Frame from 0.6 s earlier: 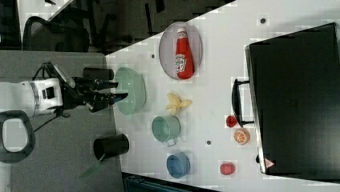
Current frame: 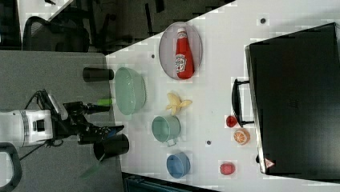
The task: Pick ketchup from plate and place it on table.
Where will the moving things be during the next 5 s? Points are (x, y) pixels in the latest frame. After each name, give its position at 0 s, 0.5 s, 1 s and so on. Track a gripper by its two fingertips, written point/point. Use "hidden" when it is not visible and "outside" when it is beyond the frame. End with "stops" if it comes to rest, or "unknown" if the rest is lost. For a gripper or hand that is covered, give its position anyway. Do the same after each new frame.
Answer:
red ketchup bottle: (184, 55) (184, 55) (184, 55) (184, 55) (184, 55) (184, 55) (183, 53) (183, 52) (176, 54) (165, 61) (167, 77)
black robot gripper: (124, 127)/(110, 108) (138, 111)/(124, 96) (155, 97)/(141, 86) (171, 86)/(156, 78) (180, 75)/(167, 69) (190, 65)/(177, 61) (190, 61)/(178, 58) (190, 58)/(179, 56) (184, 59)/(172, 57) (174, 68)/(161, 65) (176, 86)/(163, 82)

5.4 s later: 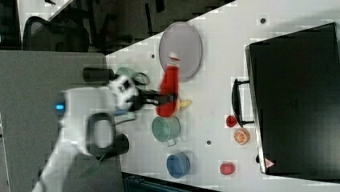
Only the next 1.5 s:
red ketchup bottle: (169, 88) (202, 115) (205, 109) (204, 101)
black robot gripper: (177, 98)/(164, 95) (209, 123)/(196, 119) (203, 113)/(189, 108) (195, 101)/(179, 97)

